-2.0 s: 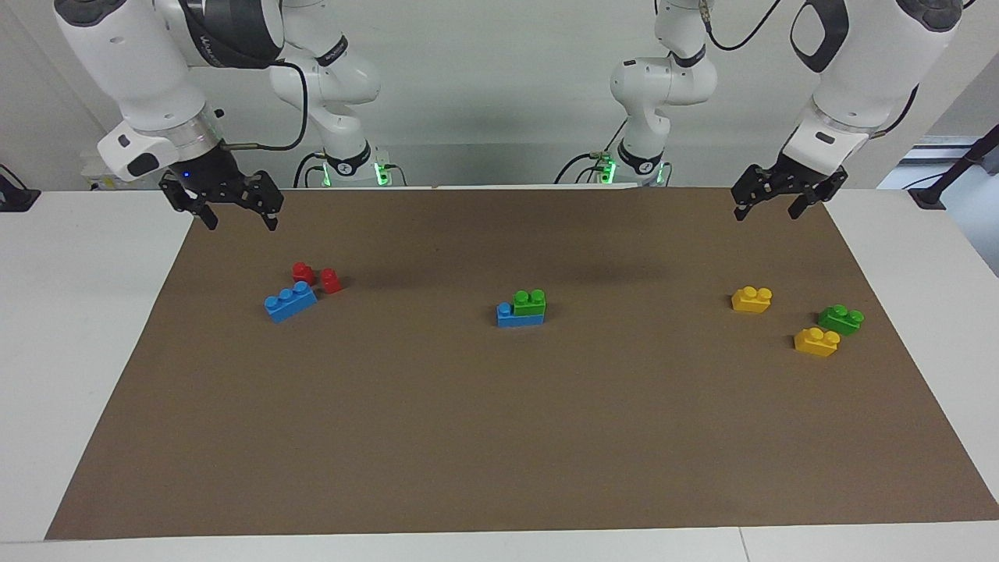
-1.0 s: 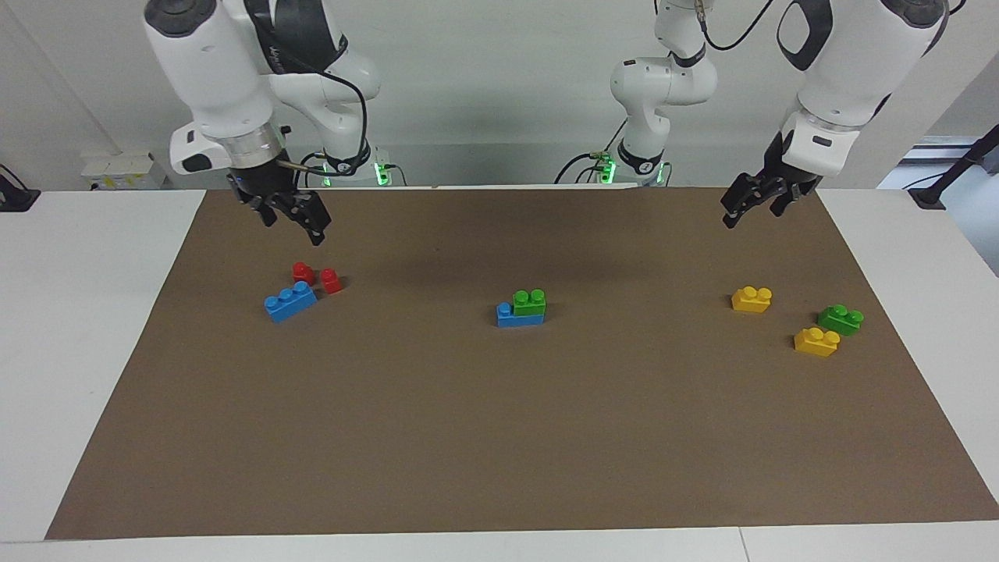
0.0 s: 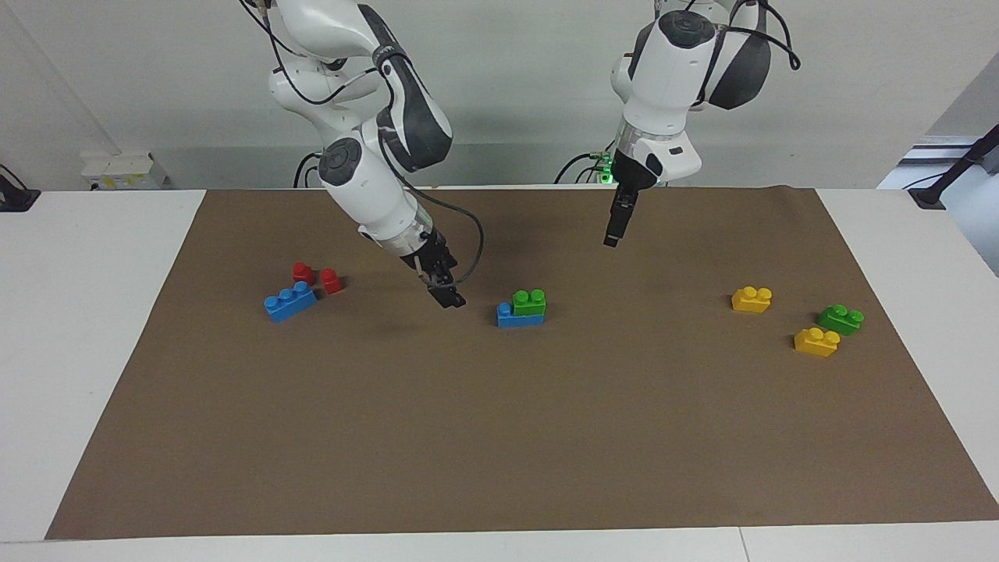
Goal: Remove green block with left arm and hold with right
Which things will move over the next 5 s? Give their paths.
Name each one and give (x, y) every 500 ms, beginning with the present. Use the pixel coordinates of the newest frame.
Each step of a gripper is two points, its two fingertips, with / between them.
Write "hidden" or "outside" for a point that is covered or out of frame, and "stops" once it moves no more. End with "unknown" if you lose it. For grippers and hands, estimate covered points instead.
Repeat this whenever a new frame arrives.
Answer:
green block: (529, 303) (529, 303) (529, 303) (529, 303) (529, 303) (528, 305) (526, 308) (529, 301) (550, 277) (612, 275) (699, 287)
long blue block: (520, 315) (520, 315) (520, 315) (520, 315) (520, 315) (520, 318) (520, 320) (520, 322) (518, 322) (453, 334) (334, 337)
robot's left gripper: (612, 244)/(619, 213) (573, 274)/(564, 241) (563, 297)/(548, 265) (559, 306)/(543, 274) (545, 321)/(529, 288) (545, 323)/(529, 291) (537, 318)/(531, 306) (537, 314)/(532, 302) (573, 283)/(568, 270) (662, 293)/(660, 278) (750, 307)/(749, 293)
robot's right gripper: (452, 267)/(460, 303) (475, 288)/(481, 322) (495, 294)/(501, 328) (504, 302)/(509, 332) (504, 313)/(507, 330) (505, 316)/(506, 328) (503, 319)/(505, 331) (503, 320)/(505, 332) (500, 322)/(501, 334) (370, 341)/(372, 354) (314, 337)/(314, 350)

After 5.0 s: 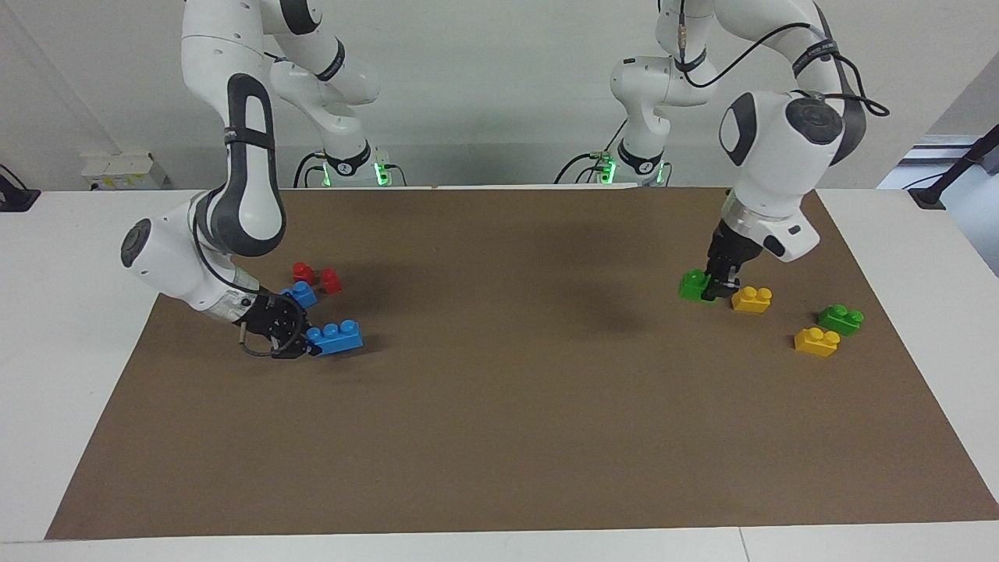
green block: (696, 286) (756, 327) (746, 349) (745, 352) (751, 348) stops
robot's left gripper: (748, 306)/(747, 292) (769, 339)/(770, 326) (753, 364)/(756, 351) (751, 369)/(759, 350) (765, 366)/(780, 337) (774, 335)/(797, 309) (788, 262)/(828, 248) (768, 222)/(816, 215) (758, 217)/(806, 212) stops
robot's right gripper: (314, 337)/(314, 350) (311, 336)/(310, 349) (310, 336)/(310, 349) (307, 334)/(306, 353) (297, 317)/(298, 352) (255, 264)/(280, 288) (216, 213)/(265, 219) (215, 211)/(268, 212) (208, 212)/(263, 212) (207, 212)/(262, 212) (199, 212)/(256, 212)

